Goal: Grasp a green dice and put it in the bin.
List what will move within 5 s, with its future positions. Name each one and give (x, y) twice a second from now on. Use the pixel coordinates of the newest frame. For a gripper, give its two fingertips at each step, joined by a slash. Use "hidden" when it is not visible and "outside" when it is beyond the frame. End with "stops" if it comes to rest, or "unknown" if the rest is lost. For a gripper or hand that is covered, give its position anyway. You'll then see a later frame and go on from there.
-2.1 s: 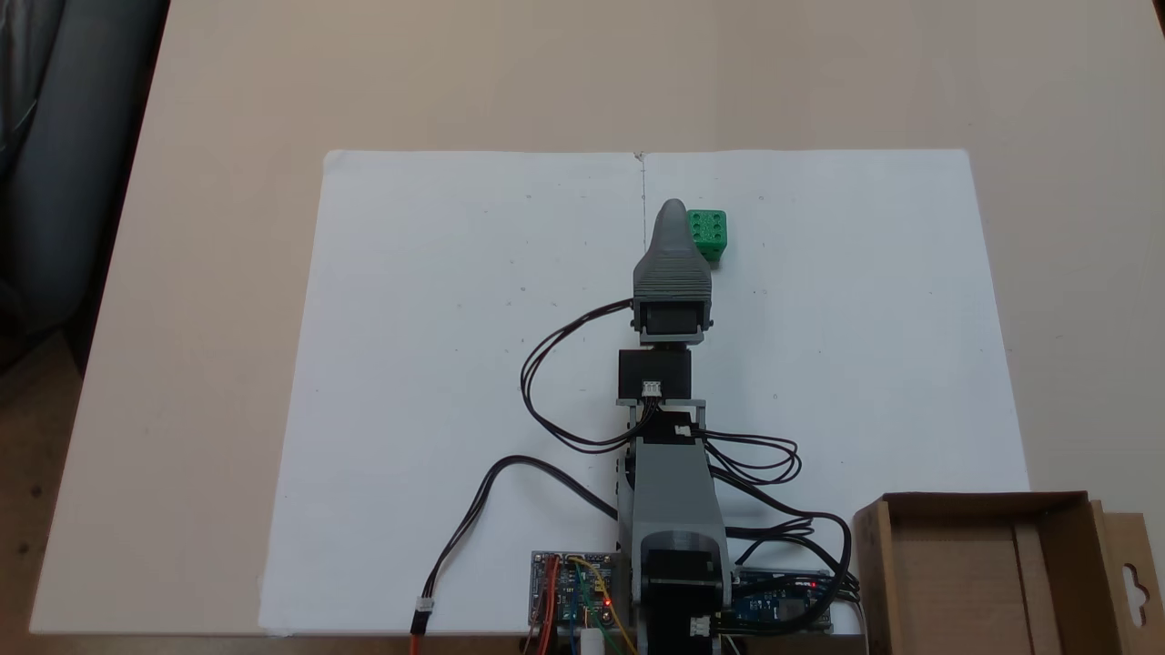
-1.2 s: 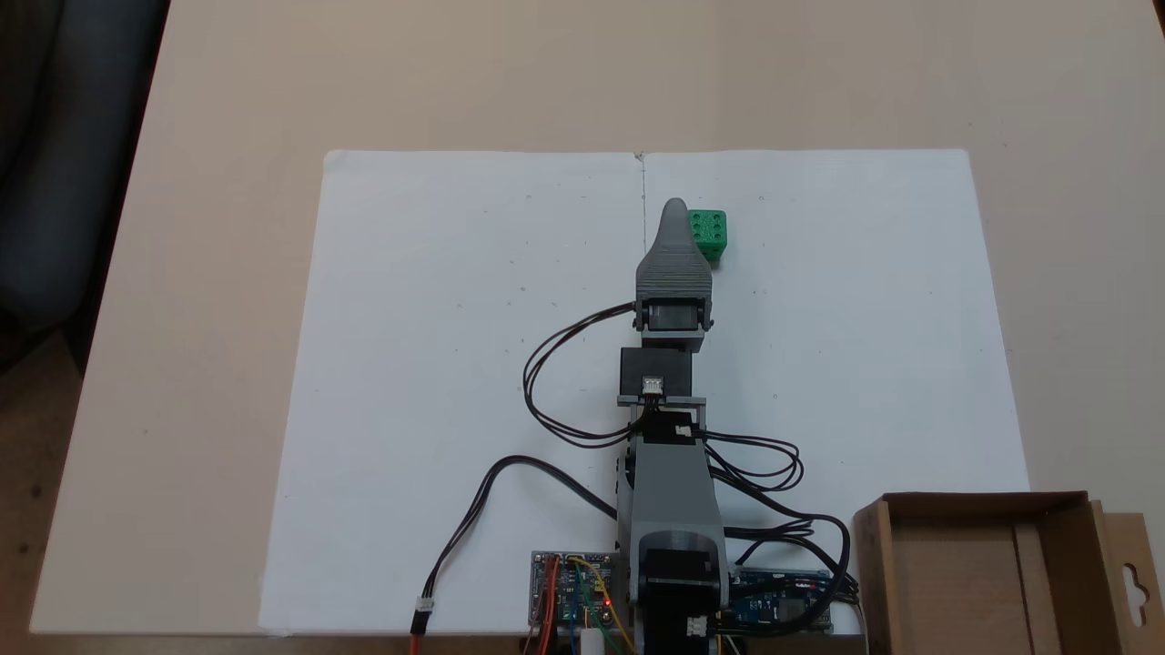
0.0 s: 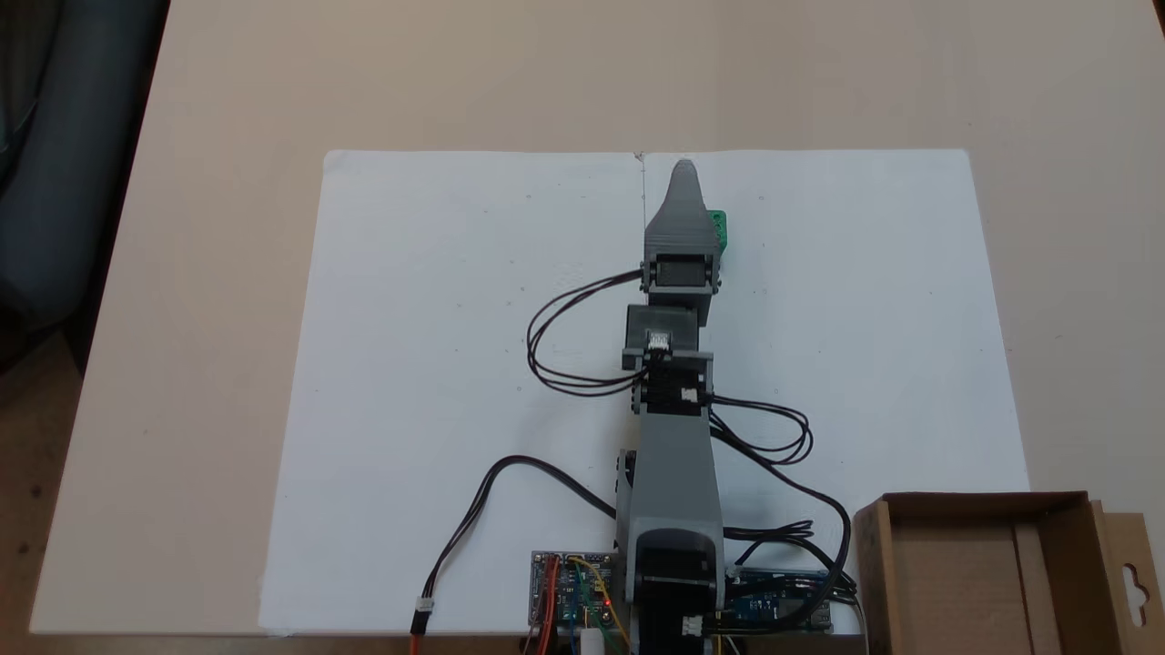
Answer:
gripper: (686, 159)/(680, 184) (669, 173)/(667, 231) (680, 136)/(677, 210) (680, 157)/(678, 234) (693, 118)/(690, 198) (718, 107)/(715, 182) (723, 121)/(720, 190) (720, 131)/(718, 197) (712, 138)/(711, 201) (700, 136)/(700, 197) (714, 127)/(708, 189)

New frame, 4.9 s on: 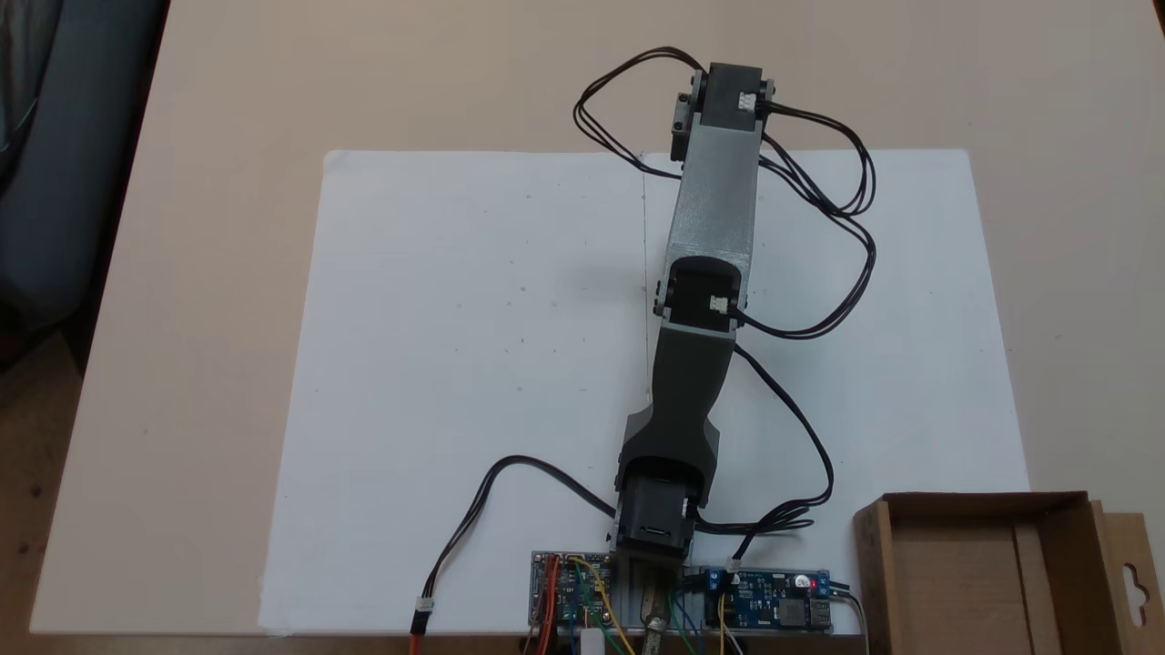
gripper: (712, 127)/(706, 189) (718, 133)/(711, 194) (717, 140)/(710, 199) (715, 144)/(709, 203) (715, 145)/(708, 204) (719, 166)/(711, 223) (715, 163)/(712, 221) (705, 160)/(705, 218) (705, 160)/(705, 217) (703, 174)/(702, 229) (707, 154)/(706, 210)

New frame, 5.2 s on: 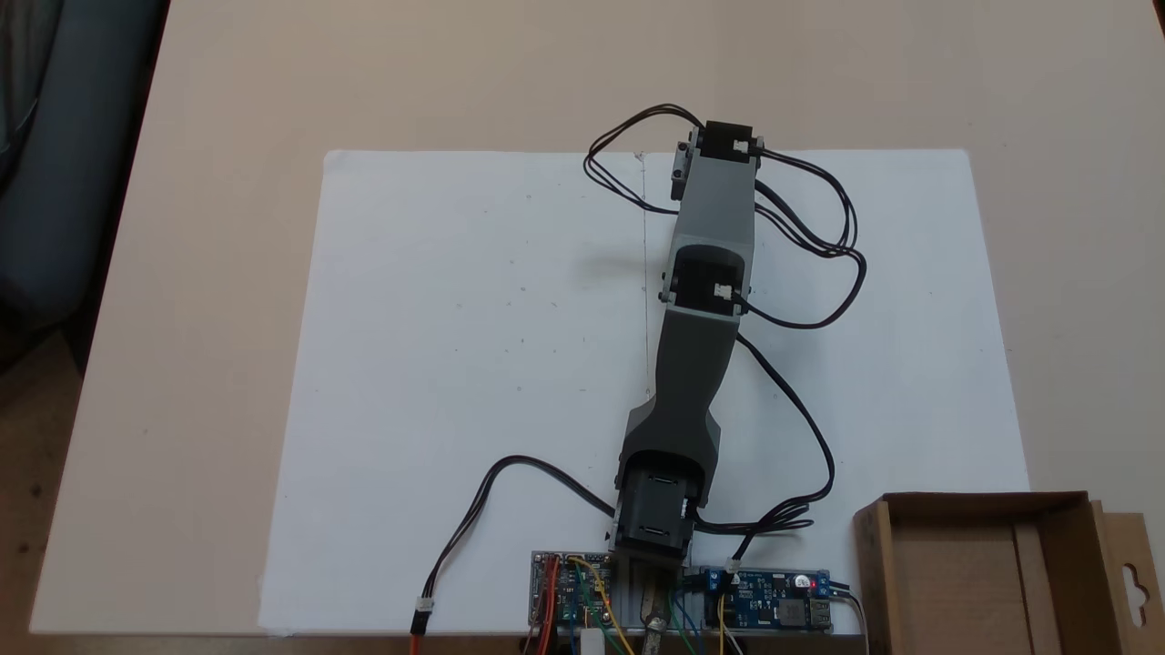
green dice: hidden hidden hidden hidden hidden hidden hidden (994, 573) (989, 585) (983, 600) (980, 600)
gripper: (707, 162)/(706, 213) (705, 190)/(704, 219) (710, 188)/(708, 217) (728, 175)/(724, 205) (903, 138)/(885, 172) outside/(1120, 362) outside/(1153, 542) (1115, 576)/(1067, 581) (1156, 571)/(1061, 580) outside/(1092, 392) (985, 56)/(932, 128)

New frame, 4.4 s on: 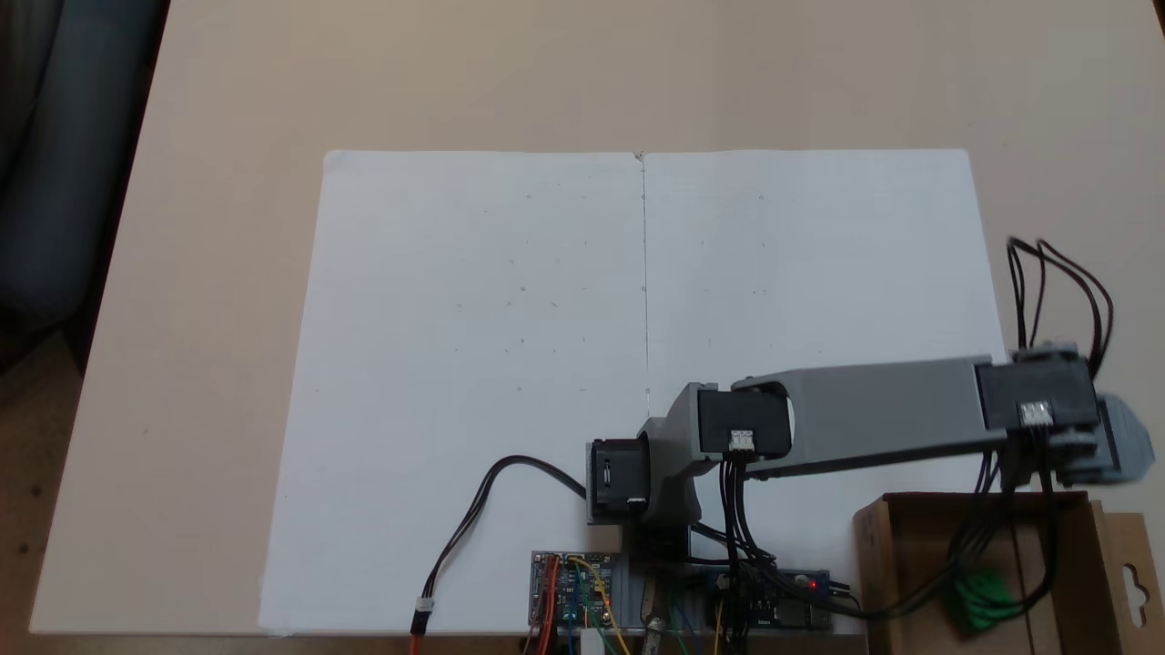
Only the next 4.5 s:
gripper: outside/(1102, 453) (1045, 97)/(981, 164) outside/(766, 59) outside (692, 1)/(681, 40) (676, 151)/(668, 180) (678, 207)/(671, 217) (680, 219)/(673, 220) (680, 219)/(673, 220) unknown

